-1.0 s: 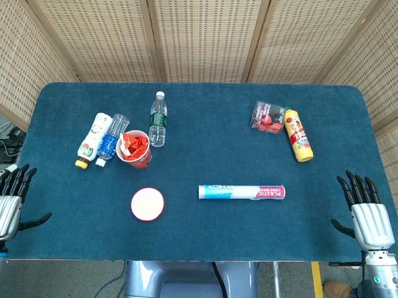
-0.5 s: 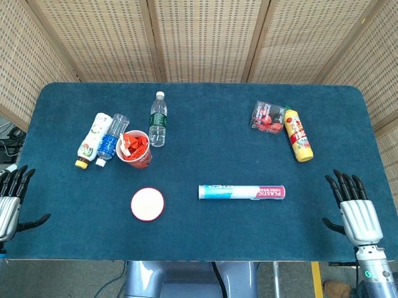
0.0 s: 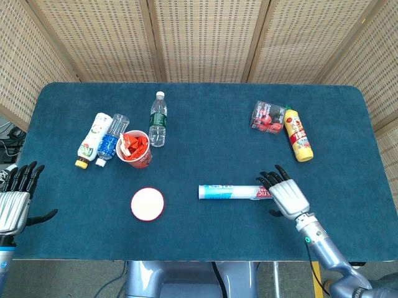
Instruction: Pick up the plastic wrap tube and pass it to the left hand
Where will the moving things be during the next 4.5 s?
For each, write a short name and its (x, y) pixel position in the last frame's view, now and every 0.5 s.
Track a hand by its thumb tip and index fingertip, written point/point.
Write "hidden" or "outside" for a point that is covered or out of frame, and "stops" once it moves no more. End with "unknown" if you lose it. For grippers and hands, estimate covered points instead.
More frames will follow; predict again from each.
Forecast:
plastic wrap tube: (242, 192) (242, 192) (242, 191) (229, 191) (218, 184) (209, 175) (203, 174) (200, 177) (199, 179) (197, 175)
left robot hand: (57, 210)/(44, 165) (57, 208)/(44, 163) (58, 208)/(45, 163) (72, 201)/(64, 156) (109, 190)/(112, 145) (148, 188)/(160, 148) (170, 186)/(183, 152) (180, 184)/(188, 159) (180, 185)/(186, 163) (178, 183)/(184, 160)
right robot hand: (270, 211)/(257, 178) (261, 201)/(250, 176) (262, 194)/(258, 177) (255, 199)/(247, 178) (246, 194)/(238, 172) (237, 187)/(231, 165) (230, 187)/(225, 165) (226, 190)/(221, 167) (226, 192)/(221, 169) (233, 198)/(222, 159)

